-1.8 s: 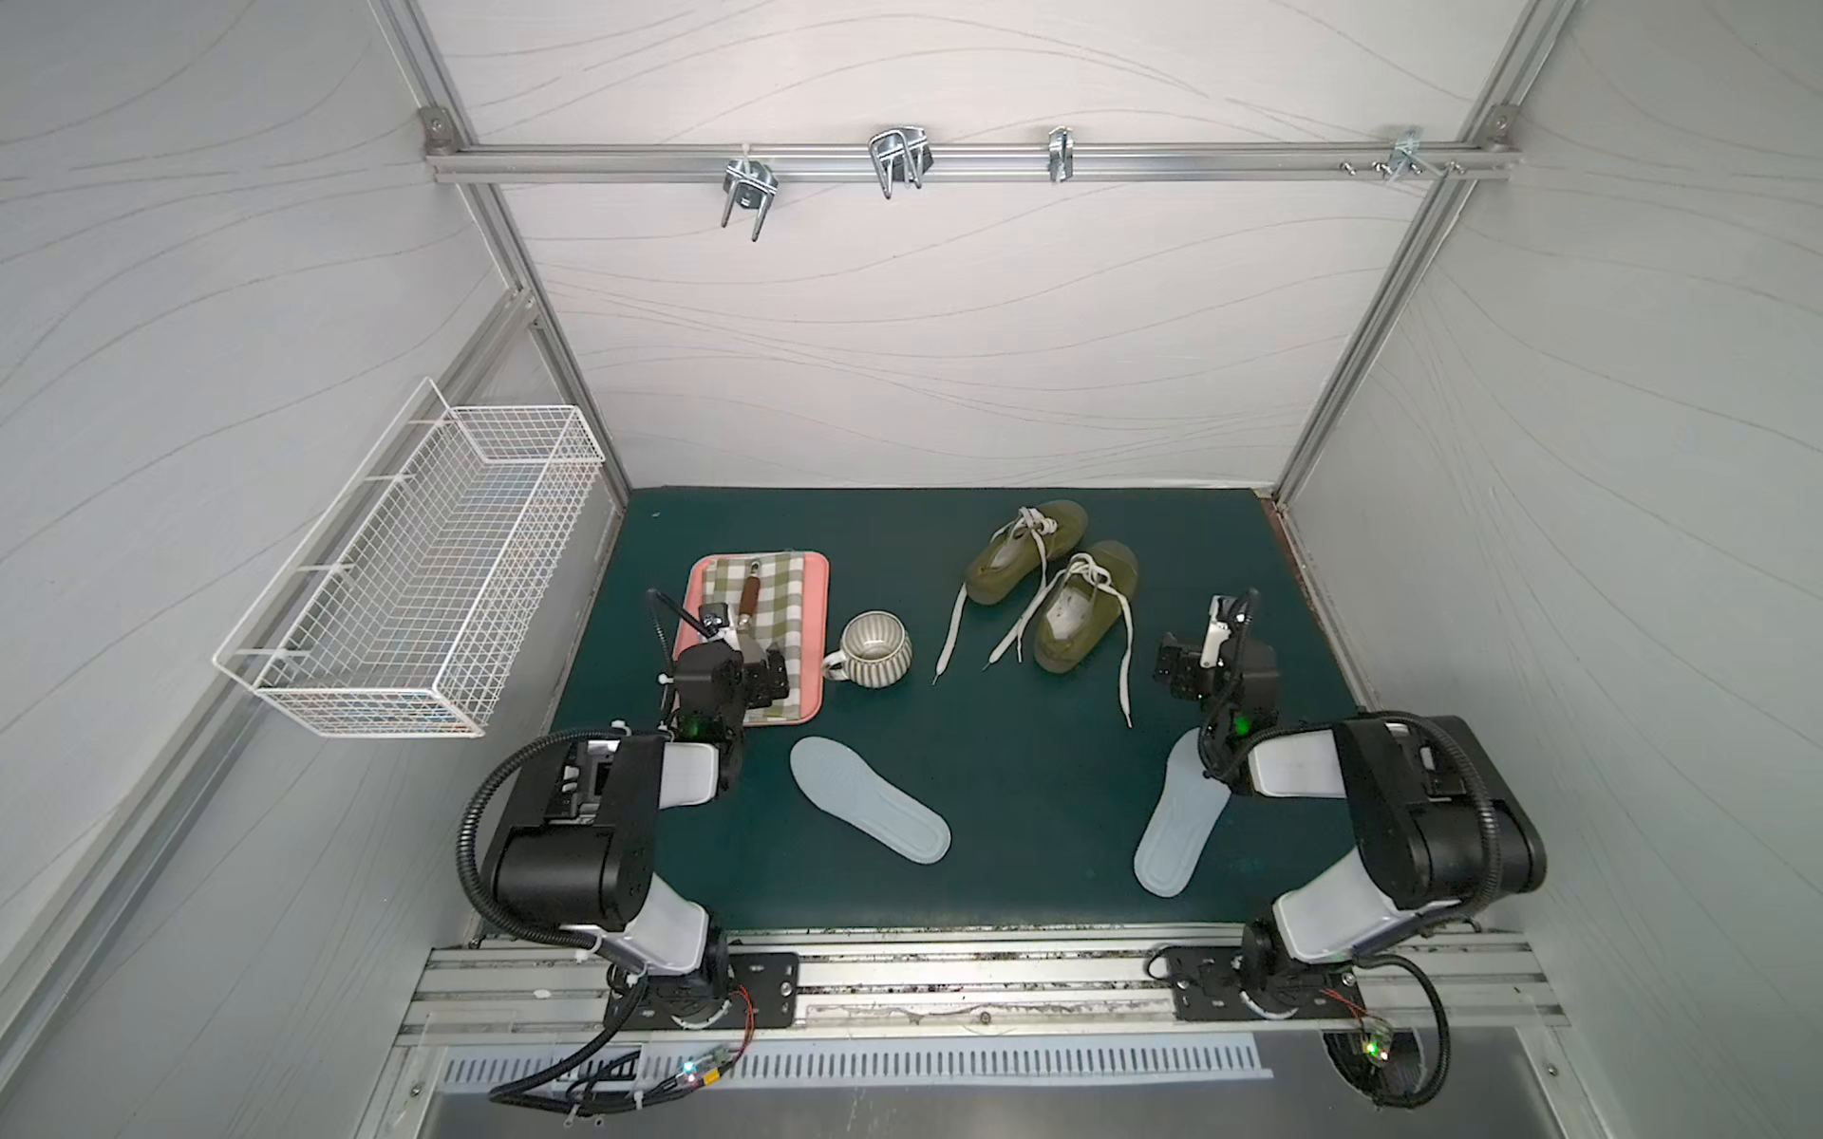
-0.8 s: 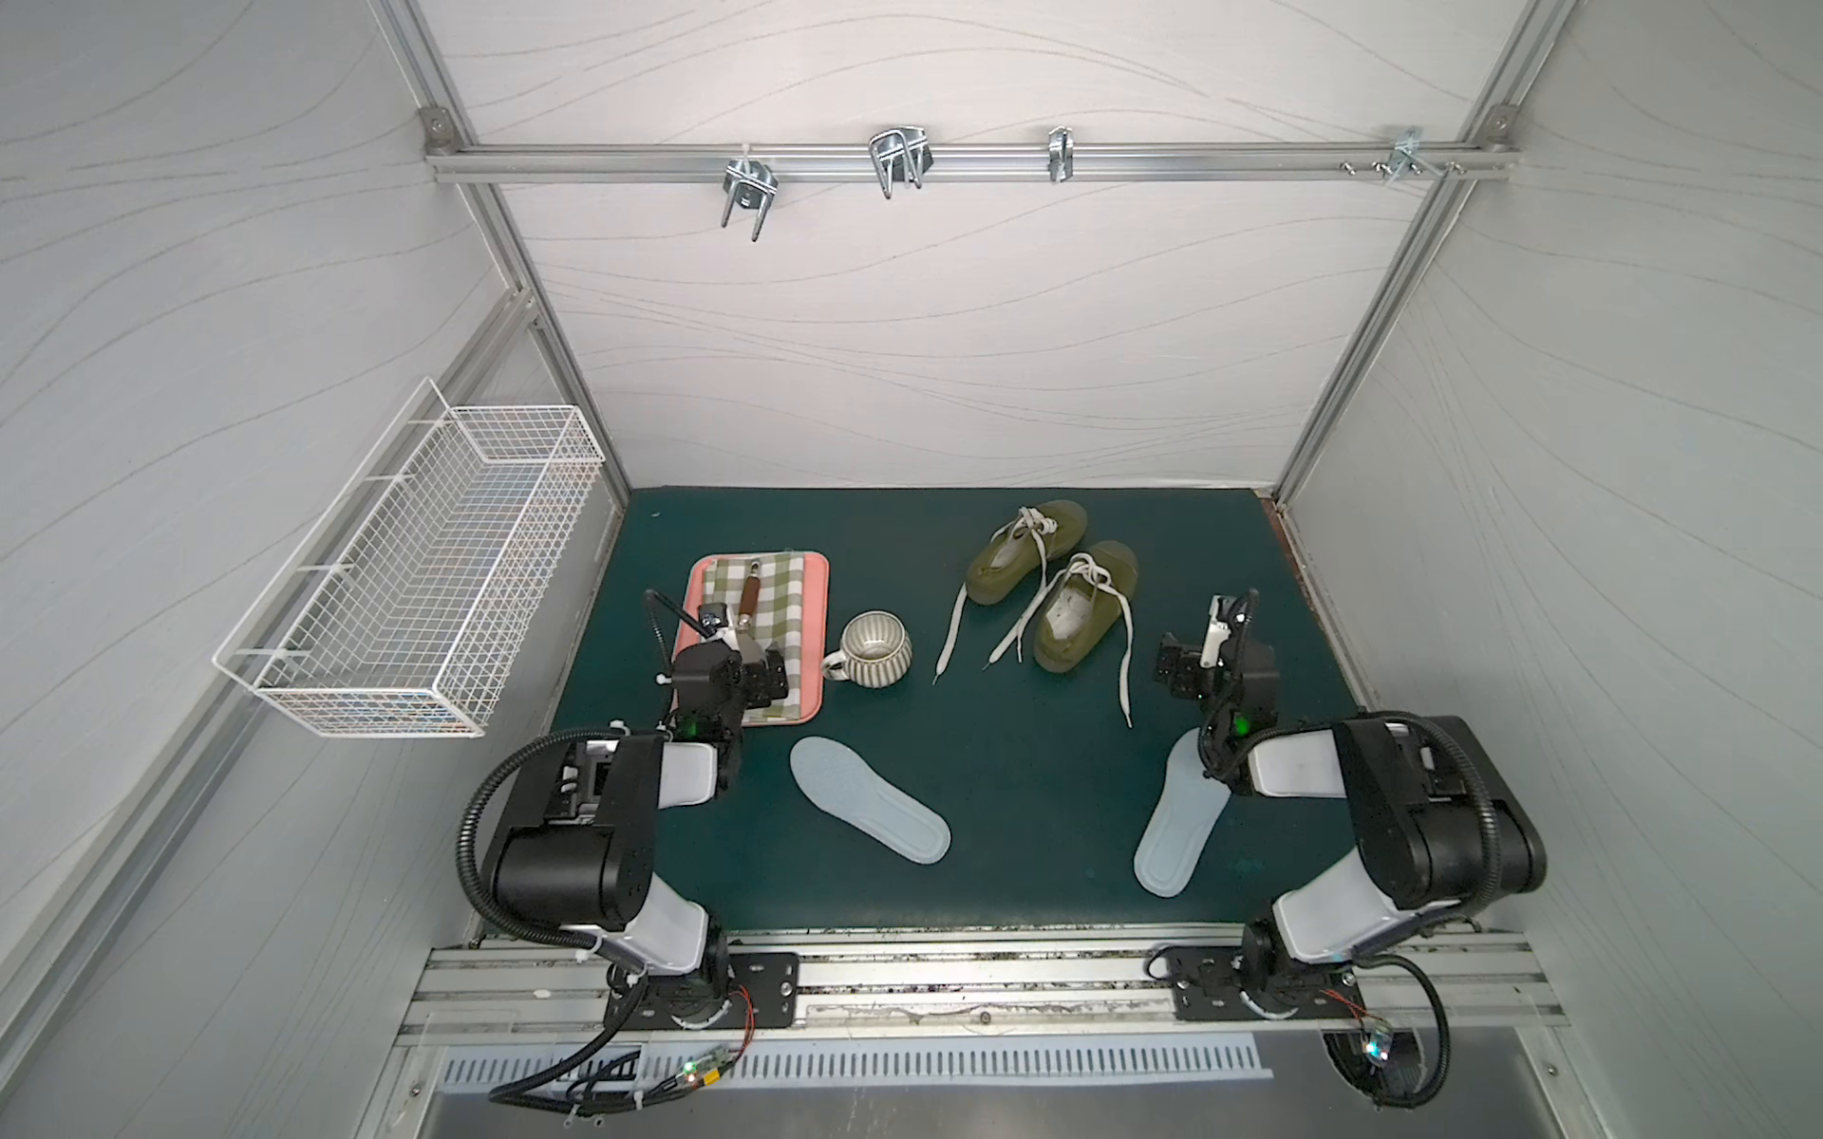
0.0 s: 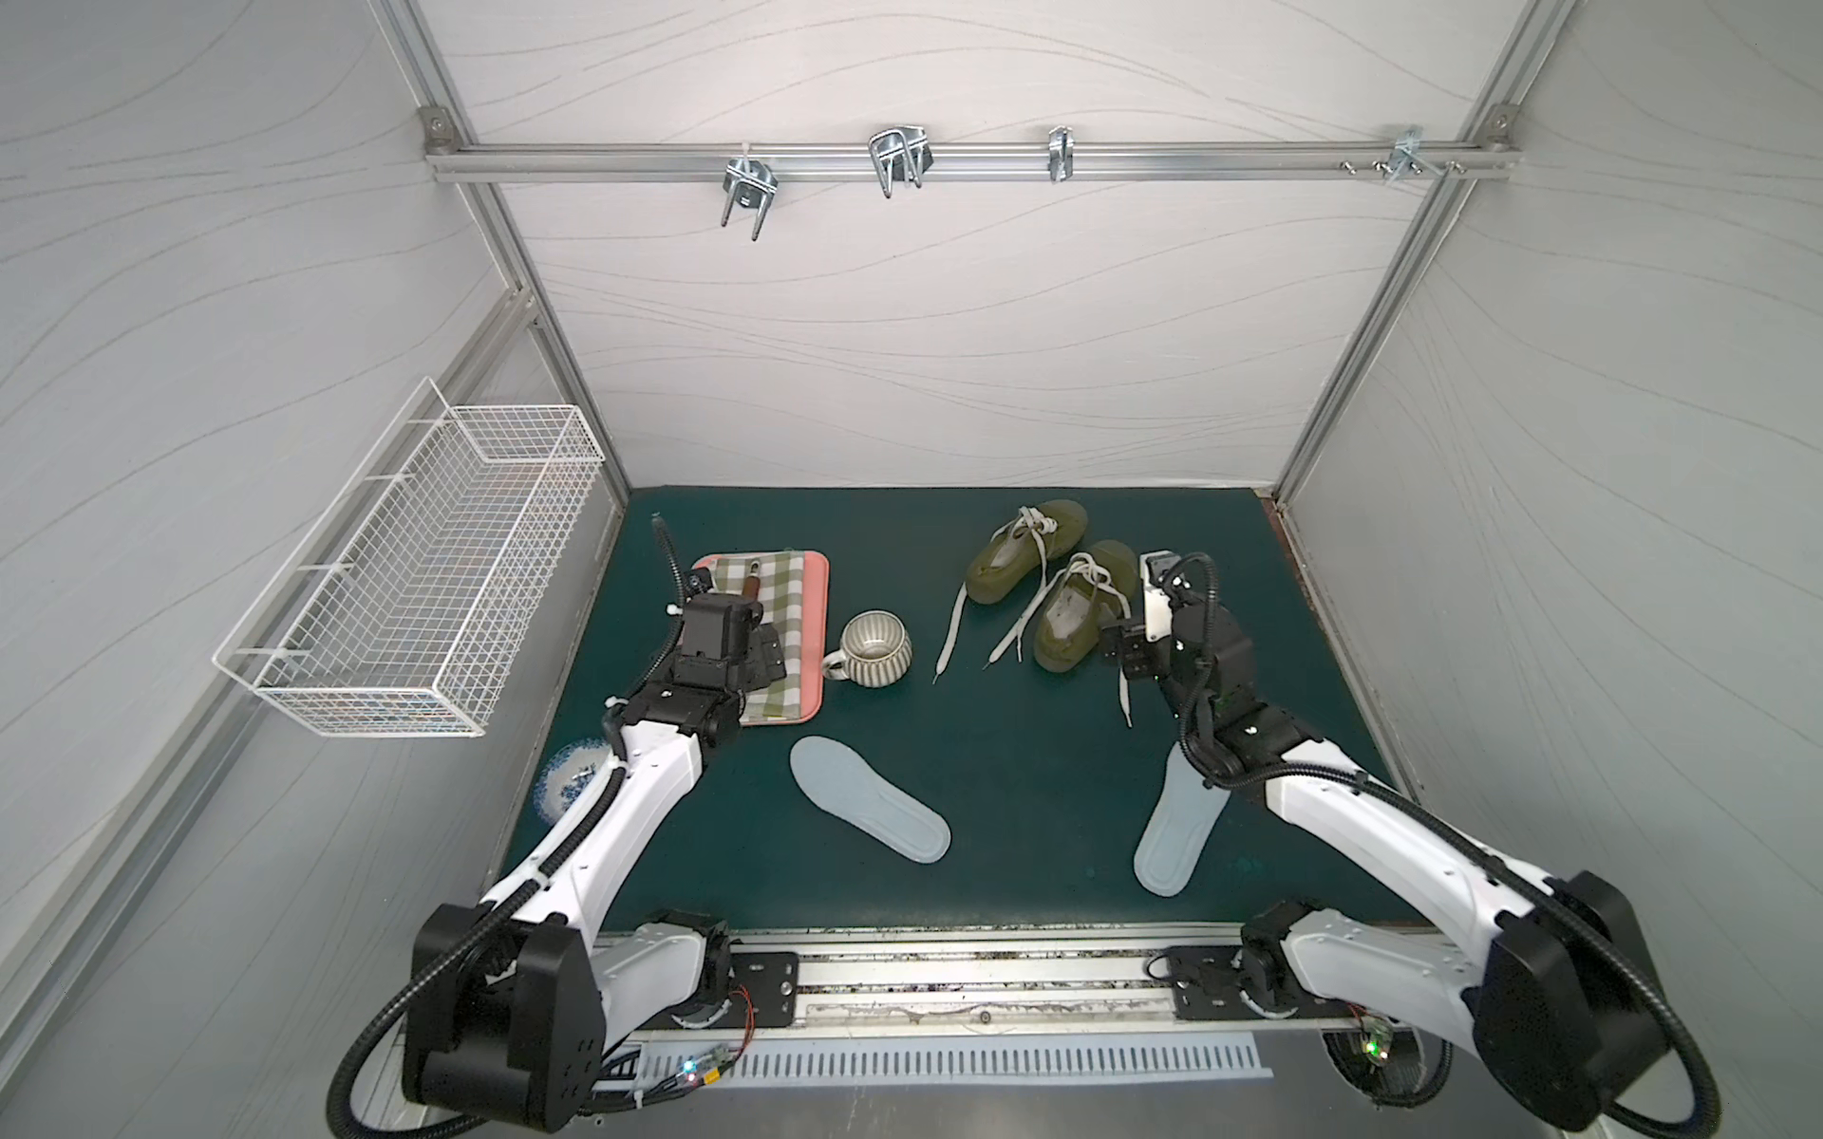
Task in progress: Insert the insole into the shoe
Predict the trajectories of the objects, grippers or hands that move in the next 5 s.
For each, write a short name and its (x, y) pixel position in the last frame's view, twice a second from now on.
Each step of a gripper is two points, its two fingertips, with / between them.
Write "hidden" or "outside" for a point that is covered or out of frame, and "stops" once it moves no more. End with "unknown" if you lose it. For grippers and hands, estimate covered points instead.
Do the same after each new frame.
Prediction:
light blue insole: (869, 800) (869, 800) (869, 800) (869, 800) (880, 794) (874, 775) (877, 738) (893, 702) (897, 678) stops
left gripper: (769, 635)/(780, 675) (781, 701)/(802, 741) (797, 758)/(820, 793) (814, 773)/(841, 805) (832, 775)/(852, 809) (837, 775)/(849, 789) (846, 743)/(855, 755) (860, 704)/(869, 715) (866, 678)/(874, 692) stops
right gripper: (1105, 663)/(1114, 629) (1013, 758)/(1002, 717) (992, 780)/(978, 737) (996, 771)/(982, 728) (997, 769)/(983, 726) (988, 812)/(960, 769) (943, 860)/(903, 820) (950, 823)/(914, 779) (943, 797)/(914, 752) (931, 764)/(905, 721) (914, 763)/(889, 726)

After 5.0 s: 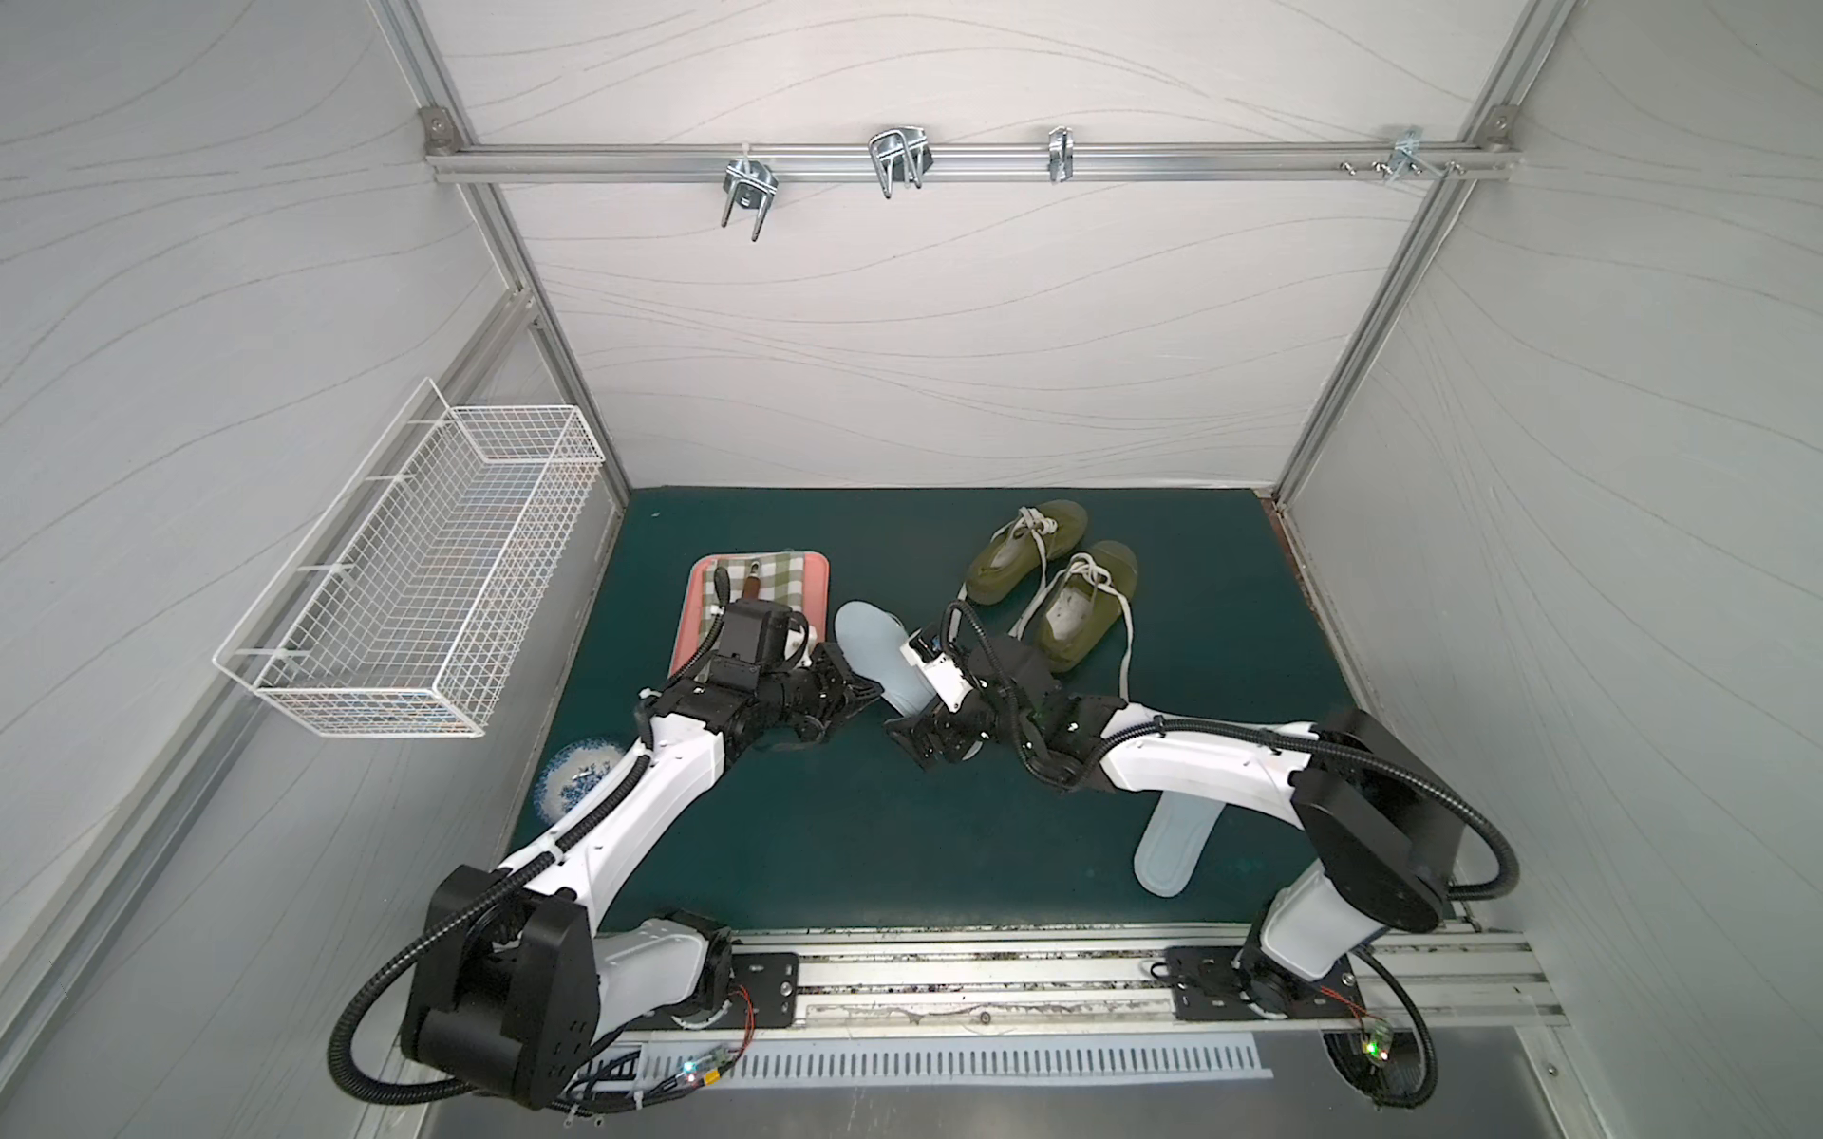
light blue insole: (903, 675) (906, 678) (903, 675) (984, 652) (1065, 629) (1131, 641) (1139, 649) stops
left gripper: (872, 681)/(880, 692) (874, 683)/(883, 695) (855, 675)/(866, 706) (866, 648)/(876, 679) (877, 621)/(886, 652) (951, 555)/(949, 589) (976, 543)/(969, 577) (991, 547)/(980, 578) (993, 552)/(982, 580) stops
right gripper: (914, 763)/(889, 726) (917, 743)/(903, 712) (917, 726)/(909, 709) (993, 699)/(984, 683) (1068, 672)/(1060, 658) (1128, 675)/(1122, 661) stops

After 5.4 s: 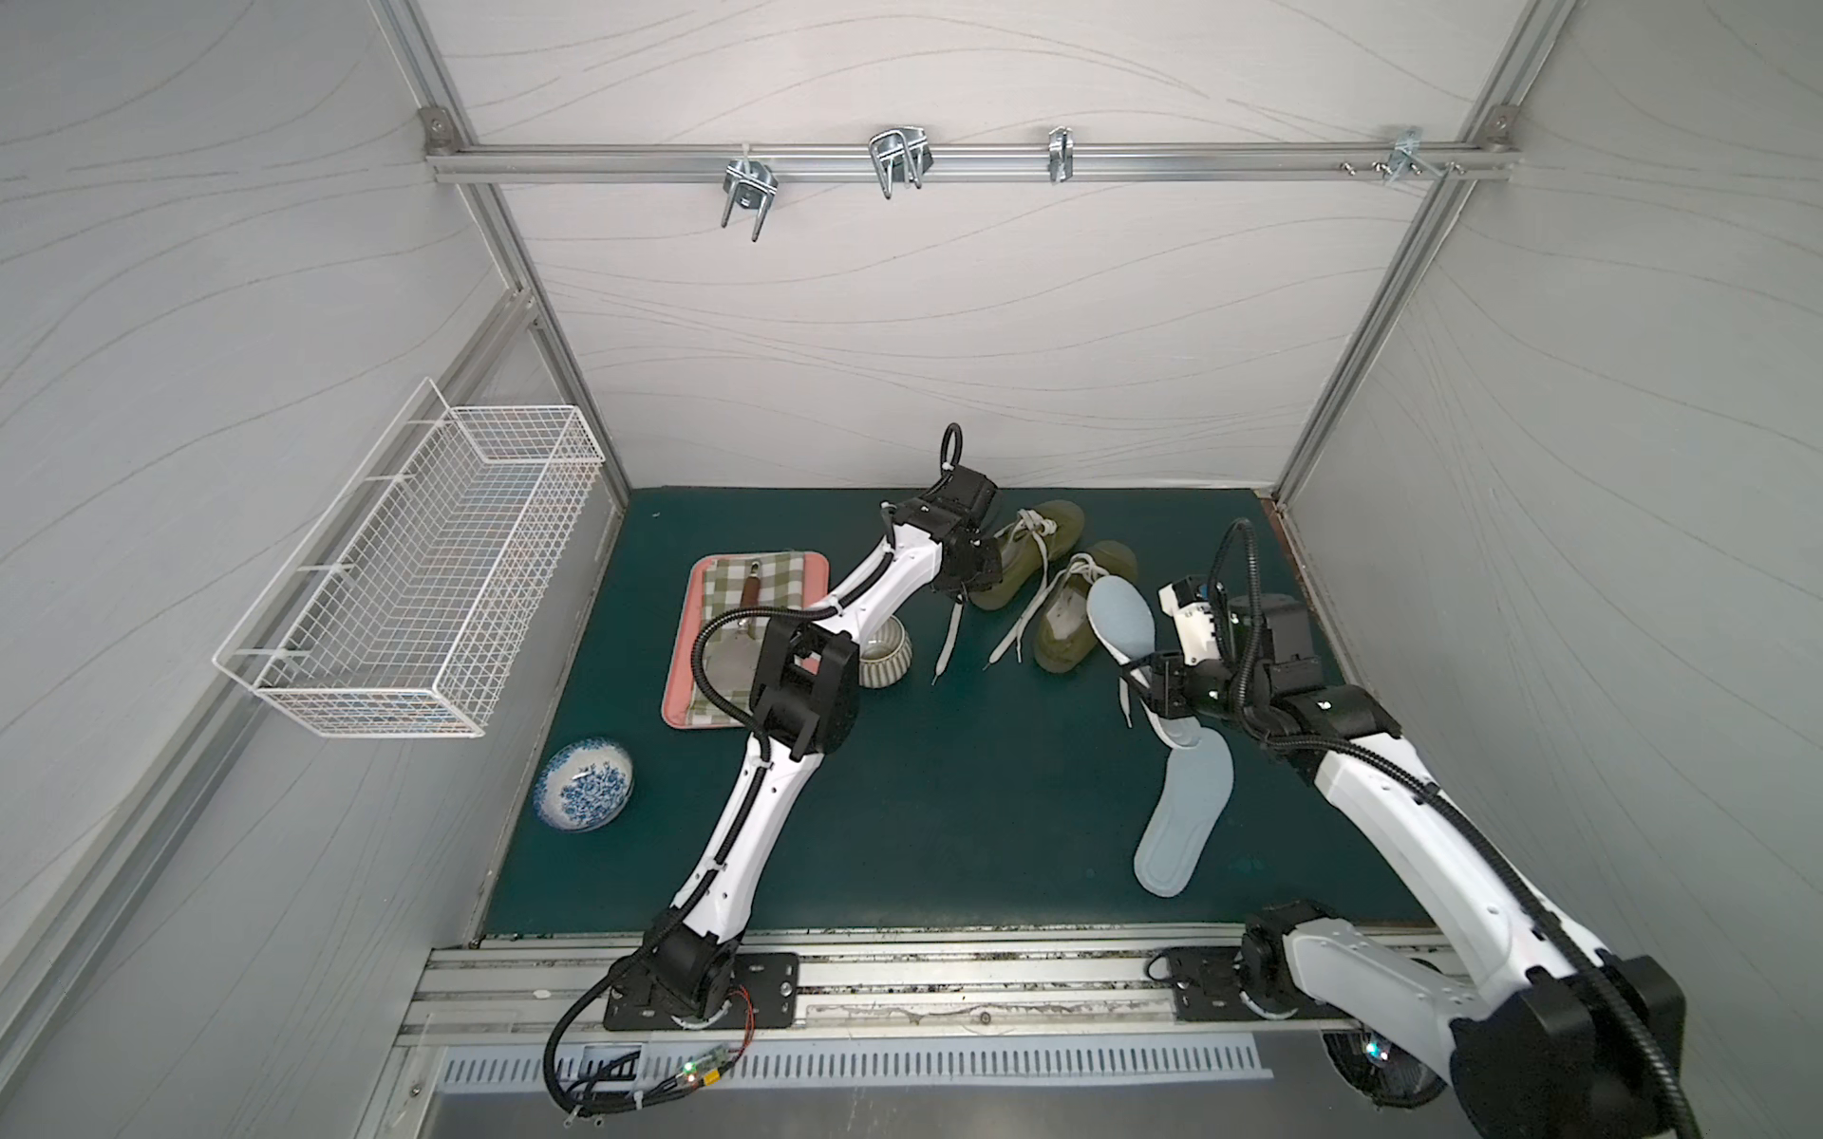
olive green shoe with white laces: (1025, 552) (1025, 555) (1006, 591) (994, 623) (993, 638) stops
left gripper: (997, 569)/(988, 587) (1000, 575)/(991, 589) (982, 619)/(973, 633) (975, 658)/(965, 672) (988, 676)/(972, 692) (1006, 669)/(980, 690) (1024, 647)/(993, 670) (1028, 636)/(994, 660) stops

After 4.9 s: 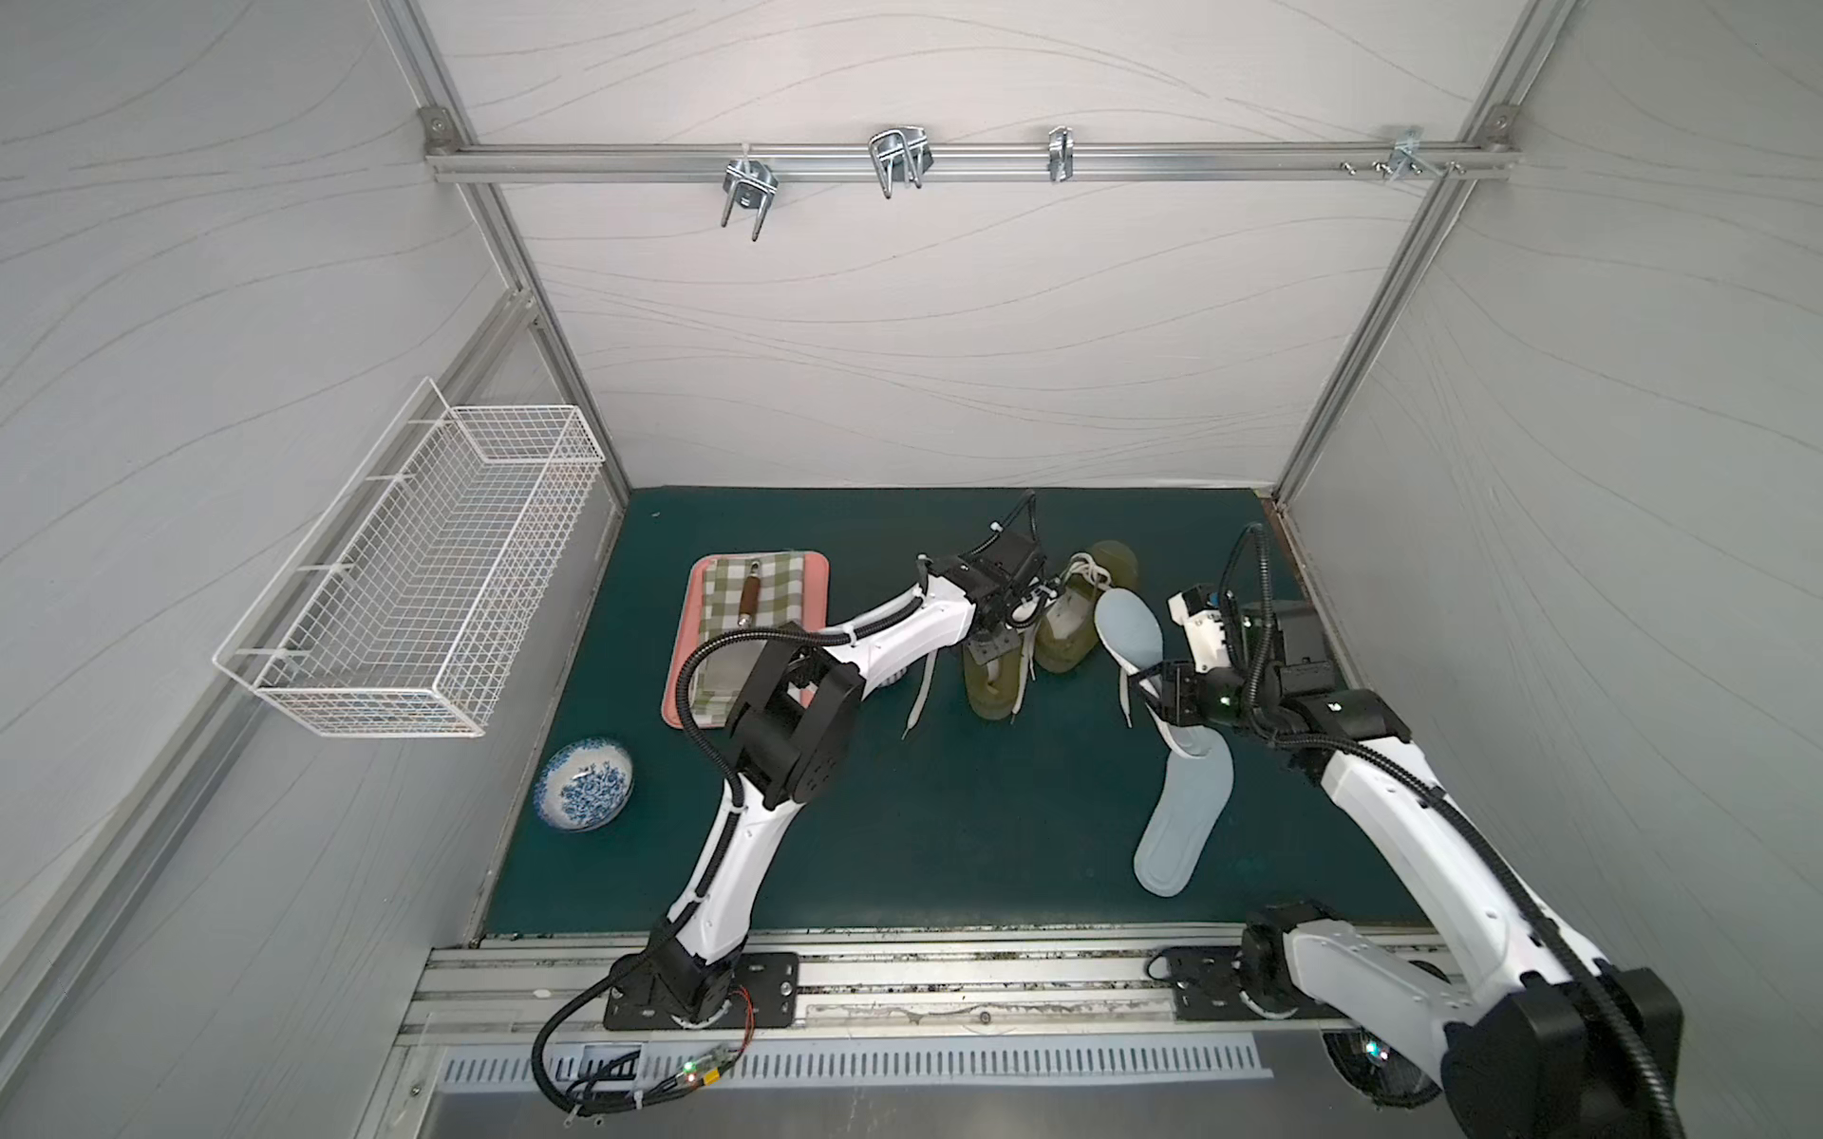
light blue insole: (1151, 669) (1151, 672) (1150, 672) (1148, 672) (1148, 672) (1140, 673) (1104, 682) (1104, 691) (1101, 703) (1083, 725) (1070, 740)
olive green shoe with white laces: (994, 644) (994, 644) (995, 644) (995, 645) (988, 654) (973, 682) (959, 706) (972, 707) (989, 717) stops
left gripper: (1017, 635)/(988, 655) (1008, 635)/(994, 646) (1009, 633)/(998, 641) (1009, 630)/(997, 638) (996, 633)/(984, 642) (978, 653)/(967, 659) (952, 665)/(941, 670) (953, 669)/(942, 674) (969, 680)/(958, 686) stops
right gripper: (1142, 689)/(1136, 675) (1142, 692)/(1136, 678) (1141, 692)/(1135, 678) (1139, 692)/(1134, 678) (1139, 692)/(1133, 678) (1132, 695)/(1126, 681) (1101, 705)/(1095, 691) (1099, 714)/(1093, 699) (1097, 726)/(1092, 711) (1080, 746)/(1076, 731) (1071, 762)/(1070, 748)

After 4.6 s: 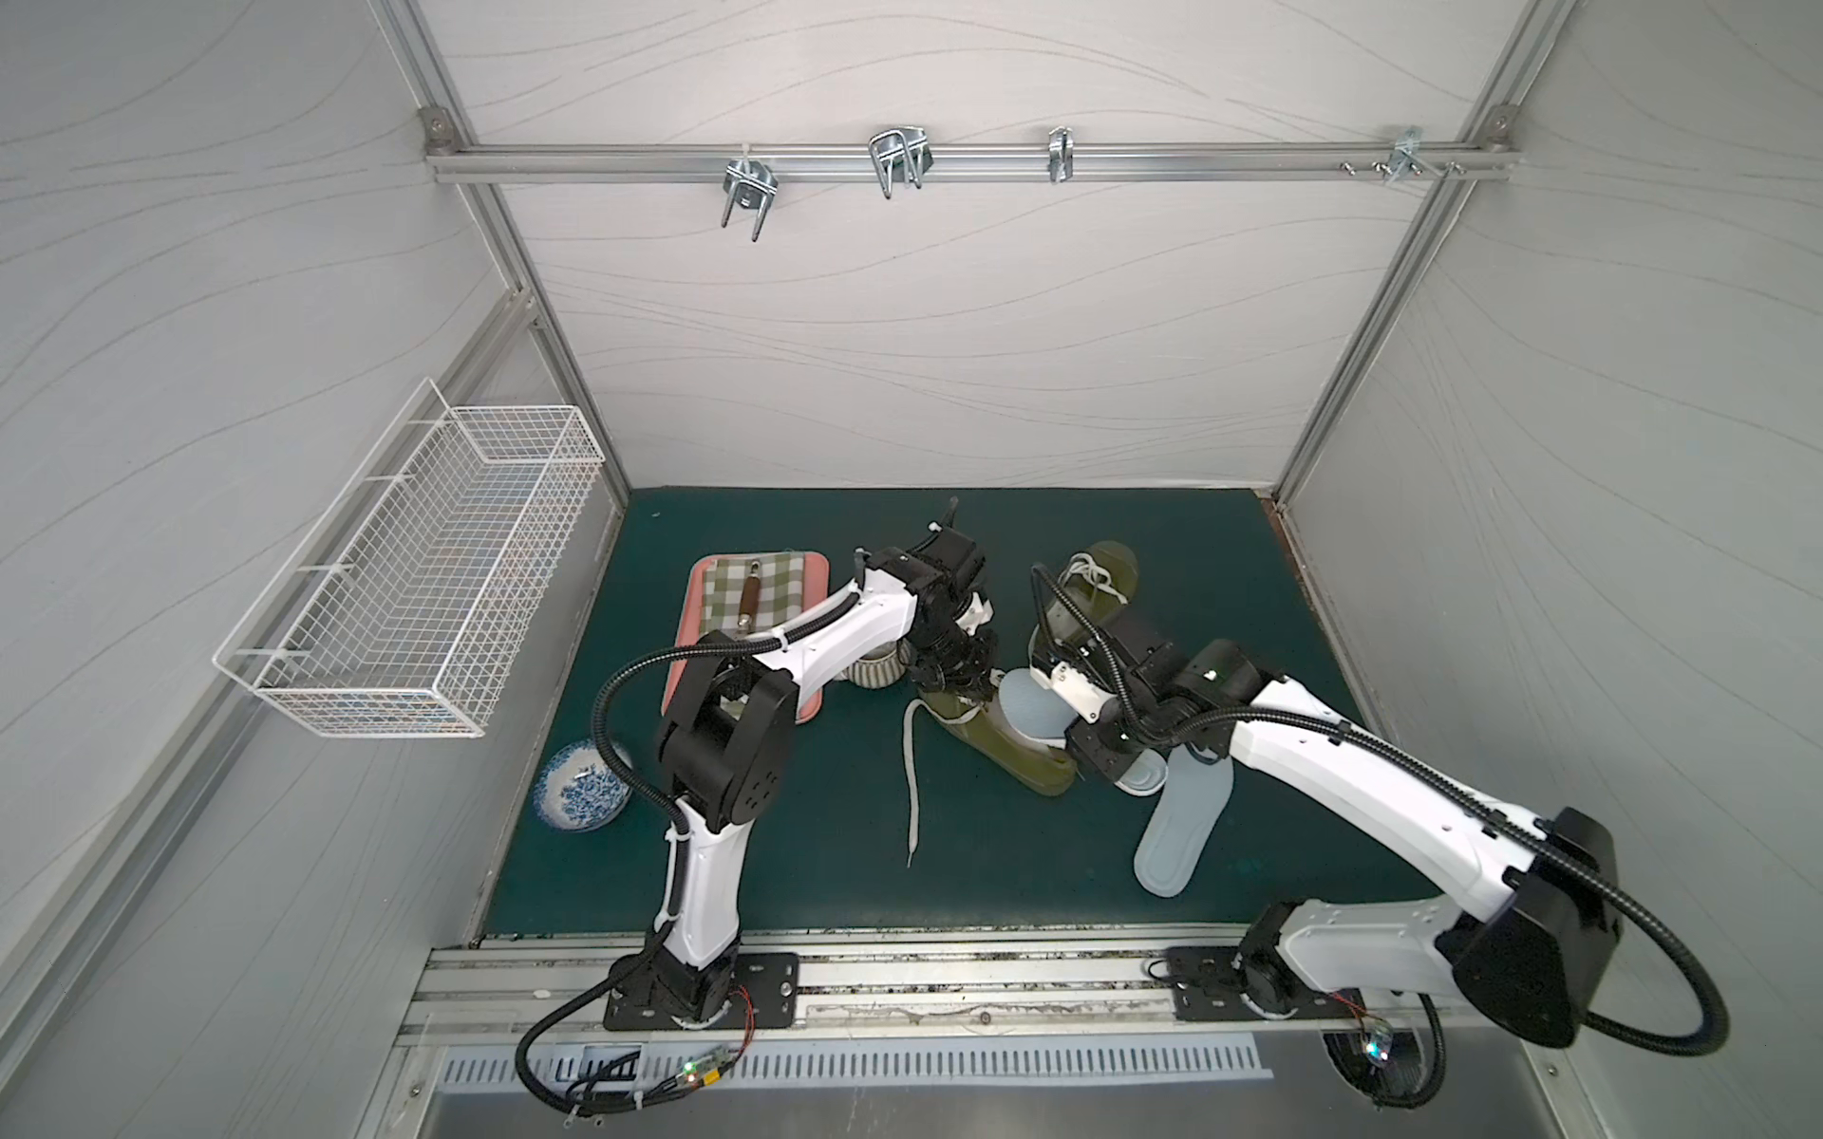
right gripper: (1074, 752)/(1071, 738) (1070, 766)/(1069, 752) (1063, 778)/(1063, 764) (1057, 781)/(1058, 767) (1054, 783)/(1057, 769) (1056, 759)/(1059, 745) stops

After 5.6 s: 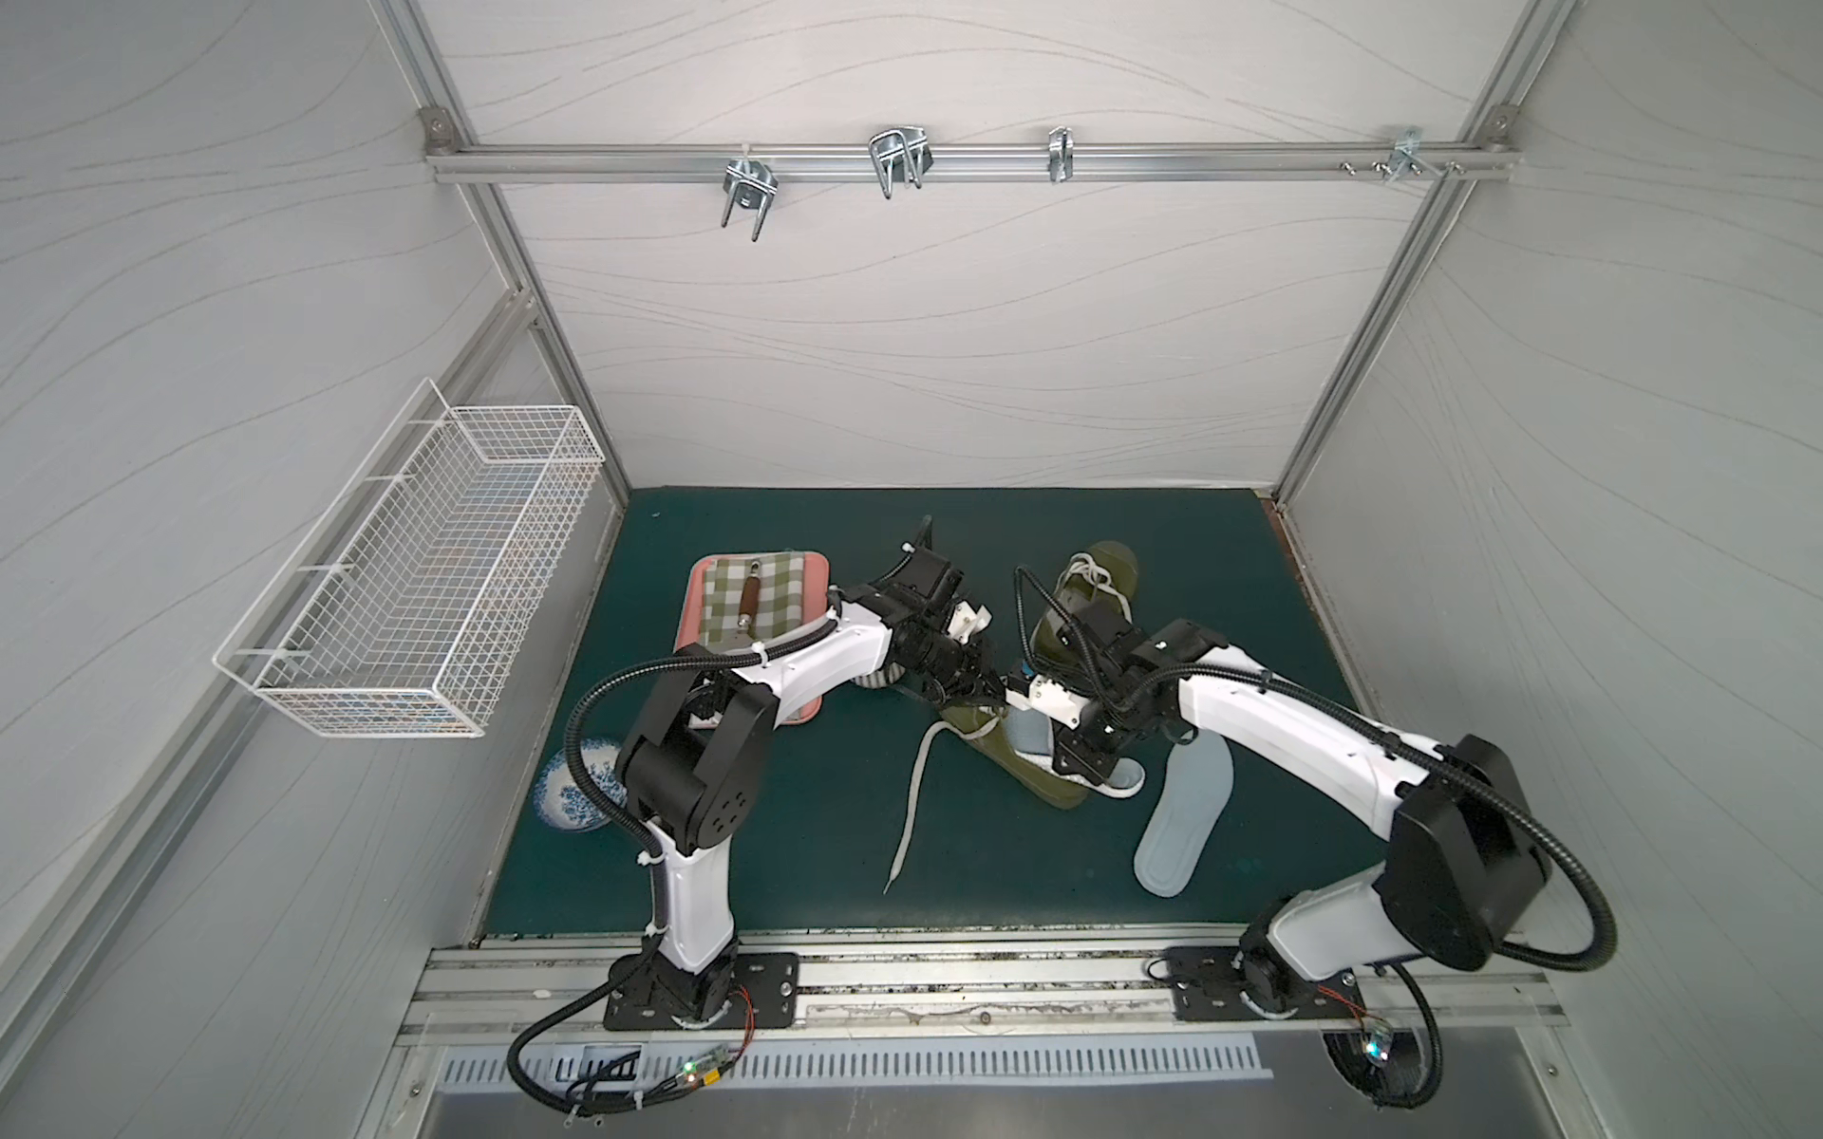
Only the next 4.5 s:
light blue insole: (1062, 746) (1053, 740) (1043, 735) (1038, 737) stops

